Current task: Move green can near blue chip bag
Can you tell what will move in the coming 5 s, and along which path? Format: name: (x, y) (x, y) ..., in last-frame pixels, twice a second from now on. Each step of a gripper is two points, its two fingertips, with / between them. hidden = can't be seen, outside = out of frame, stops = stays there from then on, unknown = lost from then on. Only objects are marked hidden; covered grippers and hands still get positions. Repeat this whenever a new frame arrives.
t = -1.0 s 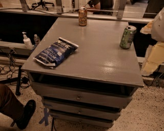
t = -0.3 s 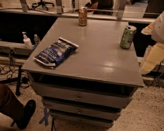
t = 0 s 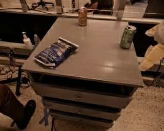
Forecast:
green soda can: (128, 37) (128, 37) (128, 37) (128, 37) (128, 37) (128, 37) (128, 37) (127, 37) (127, 36) (123, 34) (117, 32)
robot gripper: (140, 69)/(146, 33) (138, 60)/(150, 31) (134, 52)/(151, 28) (129, 47)/(149, 26) (127, 47)/(147, 28) (123, 46)/(143, 31) (121, 43)/(135, 32) (118, 41)/(127, 33) (118, 39)/(123, 34) (114, 37)/(119, 31) (108, 34)/(113, 29)

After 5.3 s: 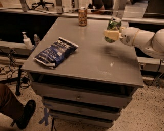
green soda can: (113, 30) (101, 31) (90, 32) (85, 35) (82, 37) (81, 38) (80, 38) (80, 40) stops
robot gripper: (104, 33)/(110, 27) (92, 34)/(98, 28) (82, 36)/(87, 29) (77, 40)/(82, 32) (74, 41)/(79, 33) (73, 42)/(78, 34) (71, 42)/(77, 35) (70, 45)/(80, 33) (71, 47)/(84, 32) (76, 46)/(92, 30) (91, 39)/(109, 24)

